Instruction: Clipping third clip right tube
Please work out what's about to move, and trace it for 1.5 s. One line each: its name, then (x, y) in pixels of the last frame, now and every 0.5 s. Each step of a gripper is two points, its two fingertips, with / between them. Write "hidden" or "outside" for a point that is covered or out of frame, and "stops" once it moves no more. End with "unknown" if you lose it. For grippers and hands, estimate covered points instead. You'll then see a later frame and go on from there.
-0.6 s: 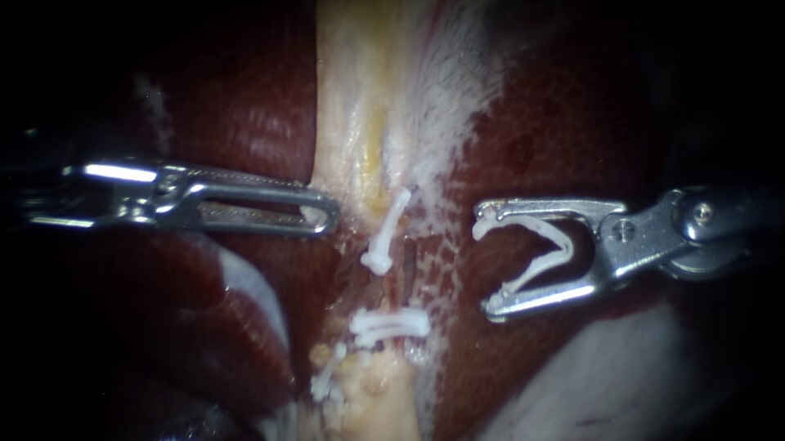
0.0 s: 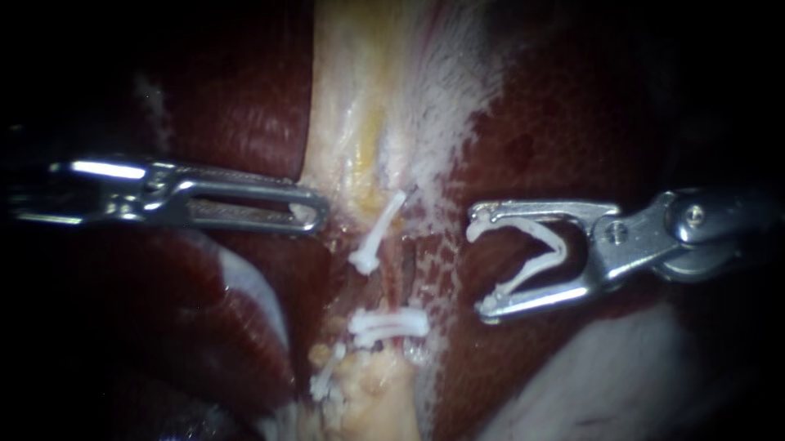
white surgical clip: (519, 257) (445, 305) (421, 294) (389, 301)
gallbladder: (361, 114) (336, 121) (329, 132) (328, 135)
white surgical clip: (377, 235) (305, 217) (298, 239) (297, 243)
pair of white surgical clips: (389, 325) (378, 326) (367, 337) (365, 336)
left gripper: (329, 208)/(326, 218) (256, 159)/(253, 170) (243, 186)/(239, 198) (243, 191)/(239, 203)
right gripper: (469, 212)/(481, 318) (401, 269)/(408, 361) (379, 258)/(381, 344) (350, 263)/(346, 354)

